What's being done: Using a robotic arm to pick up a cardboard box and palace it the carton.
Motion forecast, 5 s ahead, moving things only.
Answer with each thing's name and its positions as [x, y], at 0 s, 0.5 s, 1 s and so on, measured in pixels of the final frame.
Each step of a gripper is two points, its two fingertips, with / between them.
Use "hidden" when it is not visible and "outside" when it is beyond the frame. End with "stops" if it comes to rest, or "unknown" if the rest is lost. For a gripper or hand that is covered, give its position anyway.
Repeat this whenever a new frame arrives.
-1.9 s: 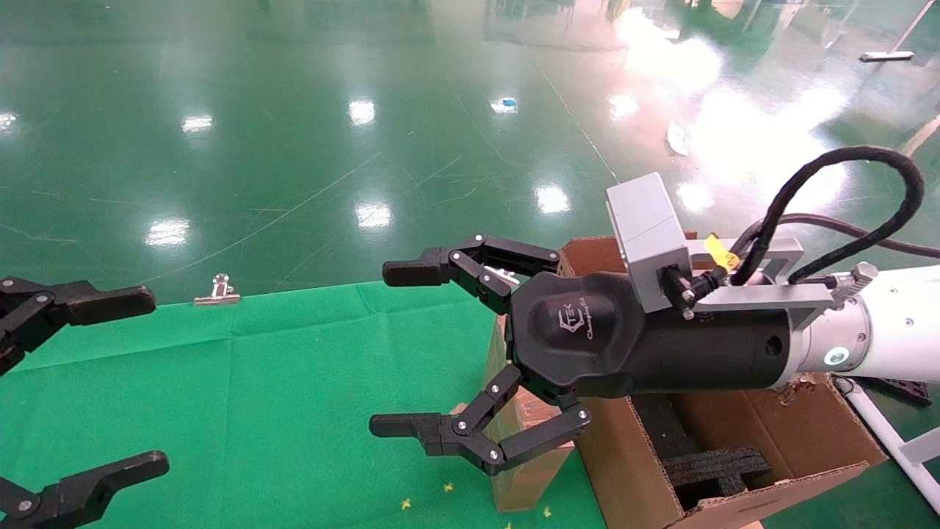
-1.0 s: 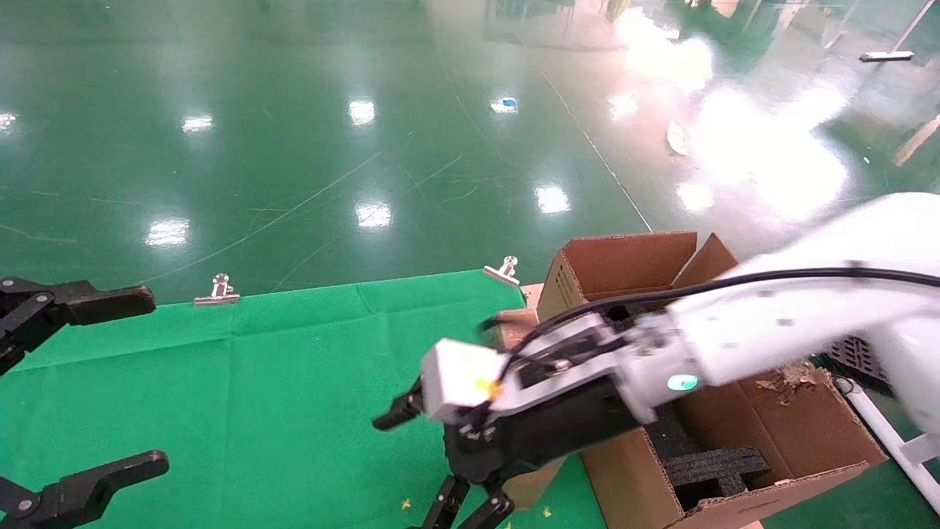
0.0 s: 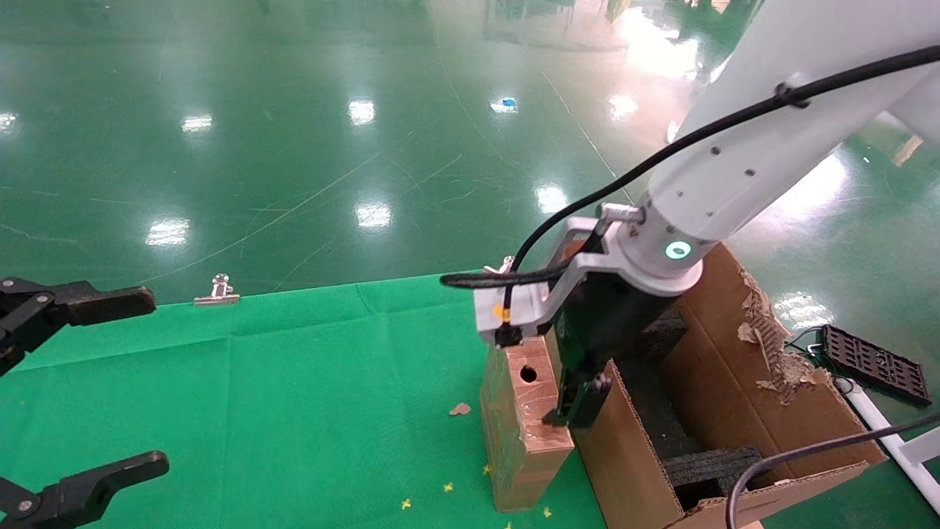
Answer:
small brown cardboard box: [524, 408] [524, 408] [524, 408] [524, 408] [527, 408] [529, 407] [592, 325] [695, 189] [723, 222] [734, 297] [740, 359]
robot's left gripper: [82, 449]/[79, 304] [82, 449]/[79, 304] [82, 449]/[79, 304] [82, 449]/[79, 304] [85, 446]/[81, 306] [100, 425]/[96, 317] [116, 389]/[113, 341] [119, 369]/[118, 358] [118, 370]/[118, 357] [115, 393]/[112, 338] [98, 428]/[94, 315]
robot's right gripper: [549, 403]/[536, 334] [542, 385]/[555, 322] [522, 396]/[560, 357] [521, 403]/[559, 365] [539, 413]/[572, 376] [548, 407]/[569, 380] [549, 259]/[558, 249] [708, 173]/[719, 167] [775, 292]/[786, 289] [774, 336]/[785, 335] [751, 356]/[762, 354]

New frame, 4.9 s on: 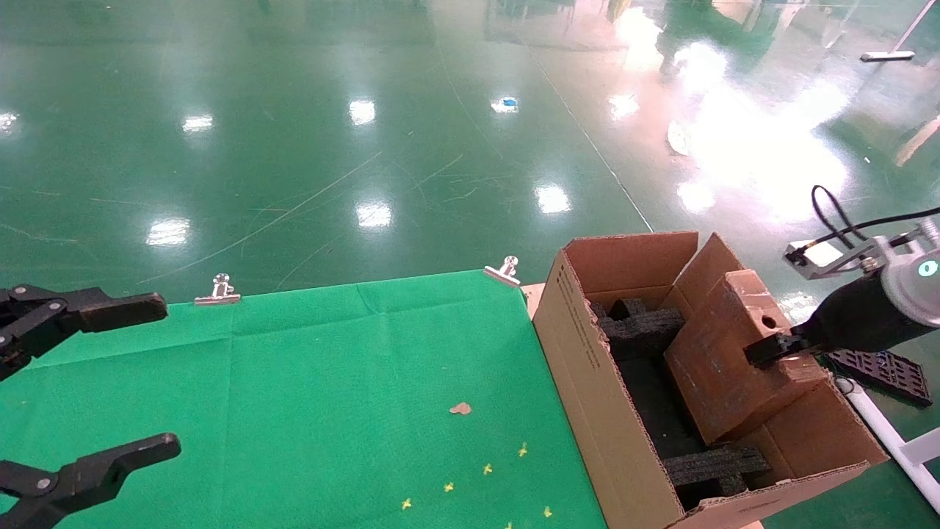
small brown cardboard box: [742, 357] [731, 364] [720, 372] [709, 379] [700, 387] [690, 395] [680, 403] stops
robot's left gripper: [102, 422]/[98, 318] [86, 445]/[82, 306] stops
robot's right gripper: [758, 350]/[769, 349] [722, 383]/[731, 382] [711, 394]/[718, 392] [715, 381]/[730, 378] [706, 332]/[737, 325] [708, 177]/[752, 157] [653, 149]/[694, 121] [542, 193]/[573, 155] [458, 249]/[481, 192] [401, 333]/[414, 241] [382, 417]/[387, 287]

